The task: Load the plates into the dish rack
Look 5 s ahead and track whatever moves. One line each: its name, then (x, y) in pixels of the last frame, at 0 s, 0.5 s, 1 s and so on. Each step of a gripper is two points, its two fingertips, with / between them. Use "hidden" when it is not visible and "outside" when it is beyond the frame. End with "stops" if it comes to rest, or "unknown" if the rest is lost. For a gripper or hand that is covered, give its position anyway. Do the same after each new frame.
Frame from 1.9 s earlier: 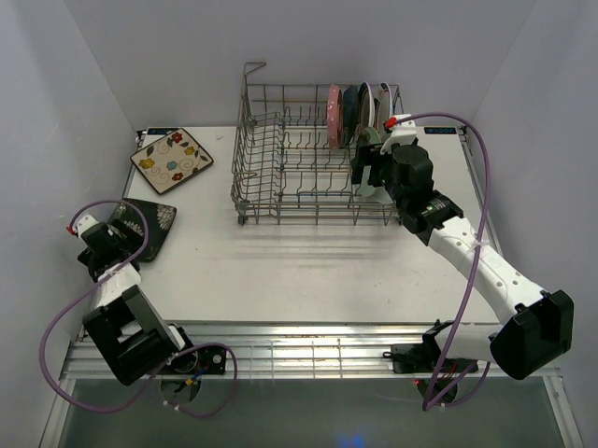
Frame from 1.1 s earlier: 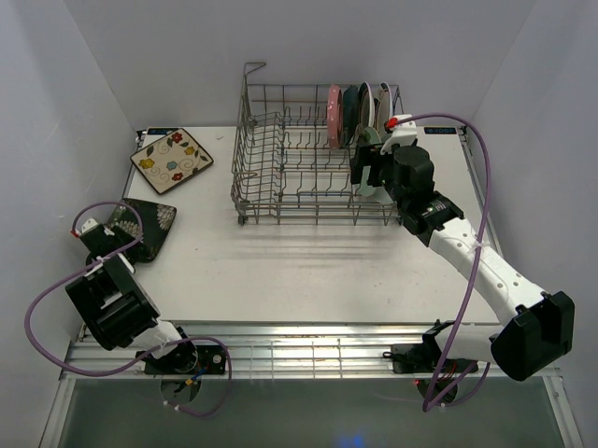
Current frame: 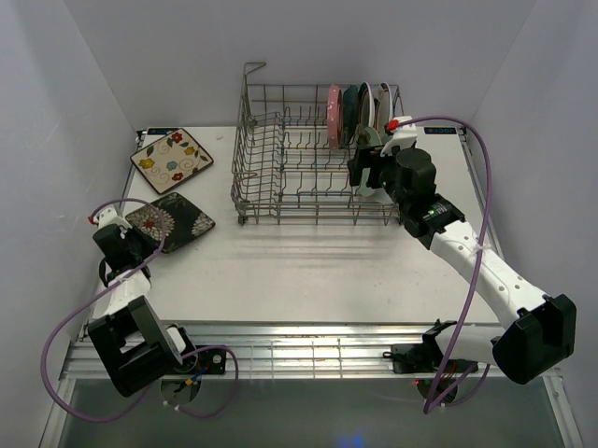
dark square floral plate: (169, 224) (177, 223) (185, 222) (188, 222) (190, 222) (196, 223) stops
left gripper: (151, 237)/(154, 241) (154, 233)/(156, 236) (156, 228)/(157, 231) (158, 225)/(159, 228) (161, 223)/(162, 225) (167, 225)/(167, 228) (171, 226)/(171, 230) (176, 226)/(175, 230) (181, 225)/(178, 229) (182, 227)/(180, 230) (176, 226)/(175, 229)
right gripper: (351, 185)/(370, 187) (350, 187)/(357, 178) (350, 189)/(345, 170) (349, 194)/(339, 171) (348, 198)/(334, 174) (348, 201)/(333, 176) (348, 204)/(333, 179) (349, 208)/(334, 182) stops

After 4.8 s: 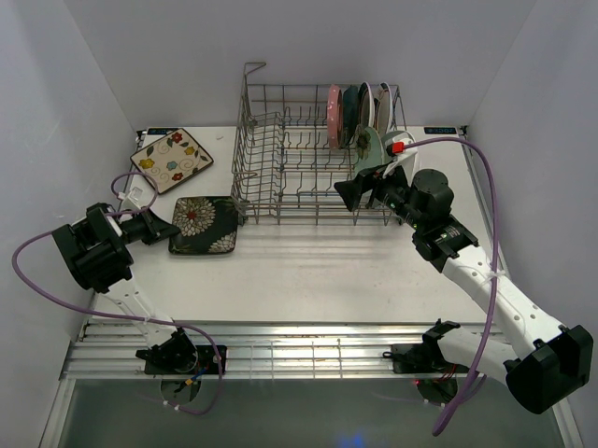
dark square floral plate: (204, 225) (190, 220) (178, 211) (169, 190) (168, 165) (194, 145) (221, 138) (235, 139) (243, 141) stops
left gripper: (181, 229)/(180, 231) (165, 221)/(164, 224) (151, 211)/(151, 215) (142, 191)/(141, 195) (138, 168)/(137, 172) (164, 147)/(163, 151) (190, 138)/(189, 142) (203, 137)/(202, 141) (213, 139)/(212, 143) (215, 138)/(214, 141) (216, 136)/(214, 140)
right gripper: (351, 211)/(335, 185) (348, 214)/(330, 189) (345, 216)/(324, 193) (332, 216)/(310, 195) (312, 205)/(291, 190) (293, 185)/(280, 175) (279, 171)/(271, 161) (276, 162)/(269, 155) (273, 159)/(268, 151) (274, 156)/(270, 150) (275, 153)/(273, 149)

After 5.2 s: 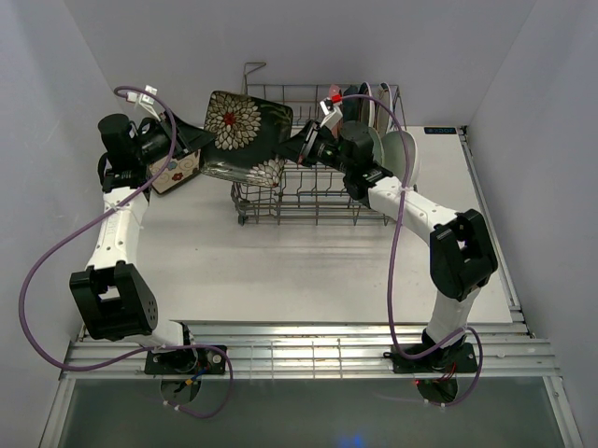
dark square floral plate: (246, 138) (246, 139) (277, 133) (306, 132) (331, 143) (347, 146) (364, 149) (362, 149) (357, 149) (349, 154) (355, 166)
left gripper: (217, 135)/(215, 140) (223, 133)/(218, 143) (218, 126)/(213, 135) (214, 138)/(209, 146) (206, 148)/(201, 157) (205, 151)/(200, 160) (204, 154)/(199, 163) (205, 155)/(200, 165) stops
right gripper: (276, 152)/(274, 148) (276, 150)/(274, 147) (304, 145)/(302, 141) (334, 143)/(332, 139) (351, 146)/(348, 144) (361, 146)/(357, 144) (371, 146)/(367, 144) (368, 145)/(364, 143) (364, 145)/(360, 143) (358, 151)/(354, 149) (361, 161)/(358, 159)

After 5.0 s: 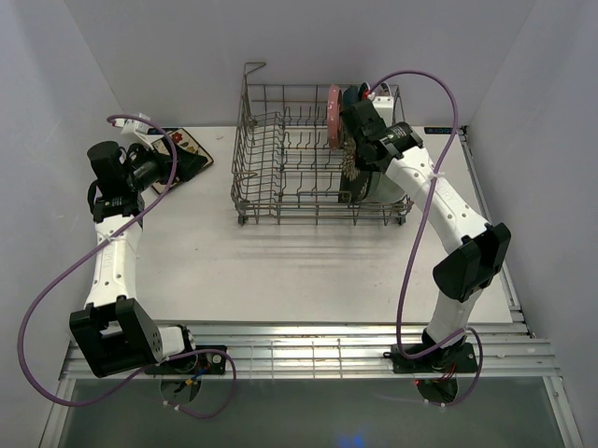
dark square floral plate: (355, 166) (351, 163) (348, 161) (348, 160) (349, 159) (349, 162) (360, 149) (351, 152) (342, 157) (334, 161) (331, 162)
left gripper: (207, 159)/(203, 168) (208, 159)/(204, 168) (209, 160)/(205, 168) (209, 160)/(205, 168) (209, 161)/(205, 169) (210, 162)/(206, 170) (210, 162)/(206, 170) (214, 163)/(209, 171) (219, 164)/(213, 171) (225, 163)/(219, 171) (239, 162)/(233, 170)
right gripper: (362, 161)/(358, 160) (357, 159)/(354, 157) (353, 156)/(350, 154) (354, 155)/(350, 153) (354, 153)/(350, 151) (356, 157)/(352, 155) (369, 147)/(366, 145) (360, 149)/(357, 147) (350, 151)/(347, 149) (341, 154)/(338, 152) (338, 155)/(334, 153)

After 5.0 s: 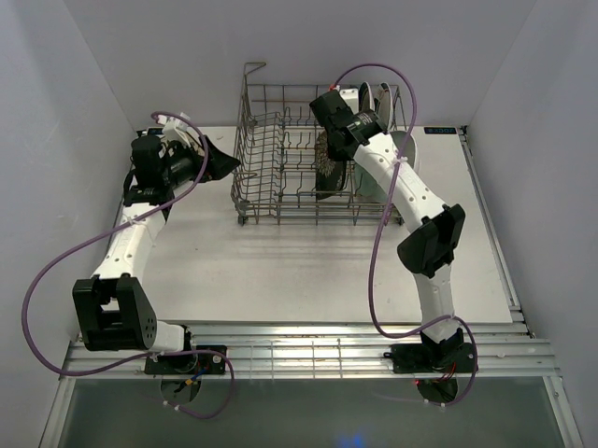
right gripper: (337, 155)/(334, 153) (335, 159)/(331, 157) (334, 155)/(329, 153) (334, 154)/(329, 152) (337, 153)/(326, 153) (336, 155)/(318, 155) (337, 156)/(316, 156) (338, 154)/(318, 155) (341, 153)/(321, 154) (343, 151)/(325, 153) (346, 149)/(327, 151)

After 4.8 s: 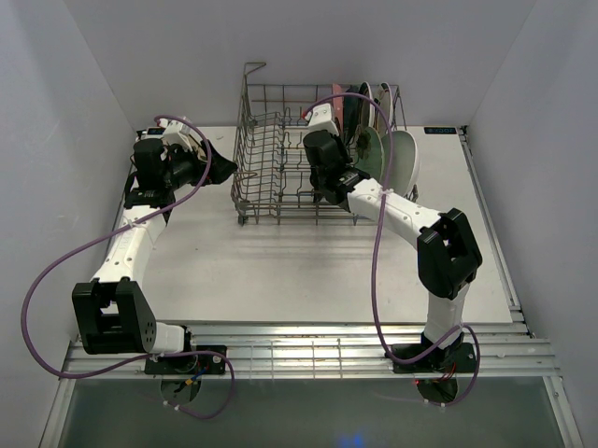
left gripper: (238, 165)/(233, 174) (237, 165)/(232, 174) (233, 164)/(226, 174) (219, 160)/(208, 174) (185, 157)/(188, 173) (172, 166)/(171, 182) (170, 176)/(159, 194) (166, 174)/(156, 194) (164, 172)/(155, 190) (164, 178)/(158, 188) (165, 185)/(162, 189)
right gripper: (345, 149)/(326, 151) (349, 149)/(328, 151) (362, 158)/(340, 159) (363, 176)/(342, 175) (371, 198)/(352, 194) (378, 212)/(359, 207) (384, 220)/(365, 214) (387, 223)/(369, 217) stops

